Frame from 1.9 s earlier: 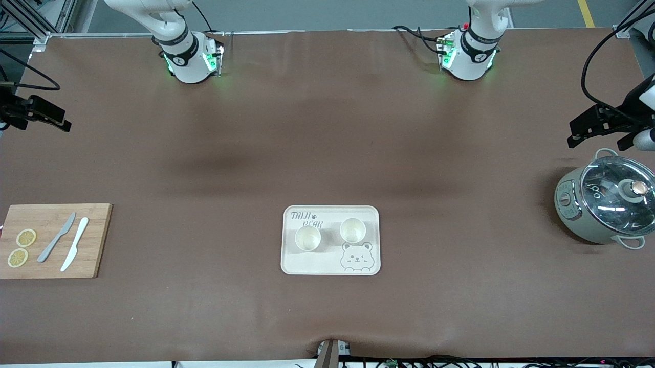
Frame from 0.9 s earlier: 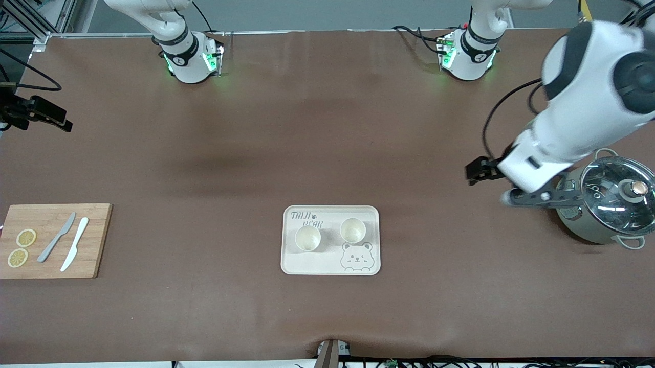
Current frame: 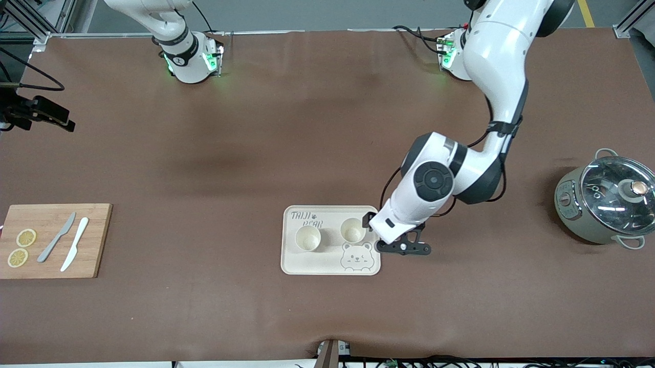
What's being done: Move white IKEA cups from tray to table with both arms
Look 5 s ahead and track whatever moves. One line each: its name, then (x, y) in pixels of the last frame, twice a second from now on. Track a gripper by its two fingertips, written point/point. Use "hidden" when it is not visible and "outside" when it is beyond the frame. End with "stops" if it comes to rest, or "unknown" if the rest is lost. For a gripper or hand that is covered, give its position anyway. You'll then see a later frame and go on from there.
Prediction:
white cup: (353, 231) hidden hidden hidden (353, 231) hidden hidden hidden hidden (468, 156) (474, 159)
robot's left gripper: (371, 228)/(402, 231) (353, 236)/(382, 239) (349, 239)/(378, 242) (348, 237)/(376, 239) (353, 233)/(372, 233) (361, 231)/(362, 231) (386, 215)/(387, 214) (433, 183)/(434, 183) (479, 158)/(480, 159) (477, 161)/(478, 161) (486, 162)/(487, 162)
robot's right gripper: (33, 127)/(73, 128) (40, 129)/(79, 129) (41, 129)/(81, 129) (57, 128)/(96, 131) (139, 152)/(172, 161) (227, 192)/(254, 206) (261, 219)/(286, 233) (269, 222)/(294, 236) (280, 225)/(304, 237) (286, 227)/(309, 238) (288, 227)/(311, 238)

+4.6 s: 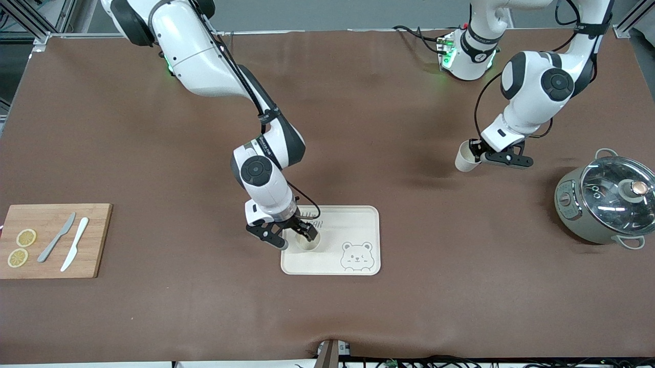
white cup: (468, 156) (476, 159) (475, 166) (475, 172) stops
white cup: (308, 239) (308, 239) (308, 239) (308, 238) (308, 238) (302, 234) (253, 229) (191, 222) (154, 223) (158, 230) (168, 237)
robot's left gripper: (477, 161)/(478, 161) (486, 163)/(487, 163) (483, 171)/(484, 171) (482, 176)/(483, 176) (475, 176)/(493, 180) (479, 175)/(505, 179) (482, 163)/(508, 168) (498, 154)/(526, 159) (526, 162)/(558, 166) (524, 181)/(560, 182) (514, 182)/(554, 183)
robot's right gripper: (286, 227)/(310, 238) (288, 227)/(311, 238) (293, 231)/(309, 239) (301, 235)/(302, 236) (301, 236)/(302, 236) (297, 234)/(298, 234) (243, 228)/(244, 228) (184, 224)/(185, 224) (144, 226)/(145, 226) (149, 232)/(149, 232) (158, 238)/(159, 238)

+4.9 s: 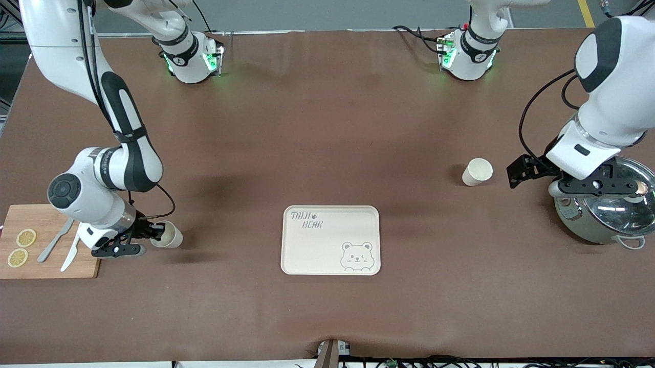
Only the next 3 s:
robot's left gripper: (513, 185)/(552, 186) (501, 178)/(542, 181) (484, 175)/(524, 179) (490, 175)/(530, 179) (503, 162)/(544, 165) (511, 145)/(553, 149) (509, 142)/(550, 146)
robot's right gripper: (157, 238)/(158, 238) (163, 240)/(164, 240) (166, 242)/(166, 242) (157, 243)/(174, 241) (149, 244)/(176, 241) (116, 230)/(147, 226) (58, 171)/(94, 166)

